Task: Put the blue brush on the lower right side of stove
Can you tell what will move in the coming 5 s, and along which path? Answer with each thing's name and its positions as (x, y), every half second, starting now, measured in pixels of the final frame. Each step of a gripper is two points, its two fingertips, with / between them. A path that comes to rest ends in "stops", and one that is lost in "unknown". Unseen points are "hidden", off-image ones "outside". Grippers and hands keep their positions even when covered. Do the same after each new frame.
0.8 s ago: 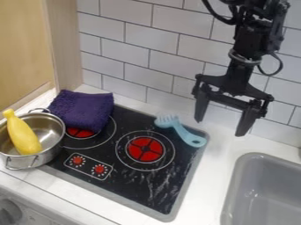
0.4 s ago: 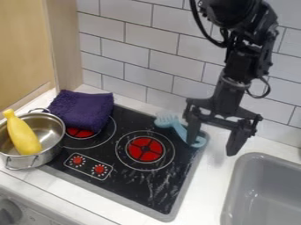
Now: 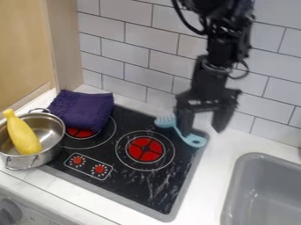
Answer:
light blue brush: (180, 131) (180, 131) (180, 131) (180, 131) (179, 129) (179, 129) (177, 121) (163, 129) (171, 164) (187, 200) (189, 212)
black robot gripper: (184, 137)/(218, 132) (175, 134)/(202, 122) (170, 134)/(195, 124) (166, 137)/(188, 128) (170, 138)/(186, 130) (172, 137)/(185, 130) (170, 129)/(183, 123) (157, 137)/(172, 132) (159, 174)/(181, 172) (171, 211)/(196, 216) (171, 221)/(200, 223)

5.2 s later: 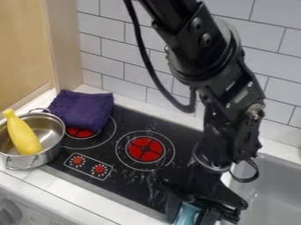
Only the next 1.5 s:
black robot gripper: (169, 223)/(200, 223) (156, 207)/(207, 218) (140, 165)/(190, 181) (99, 139)/(144, 154)

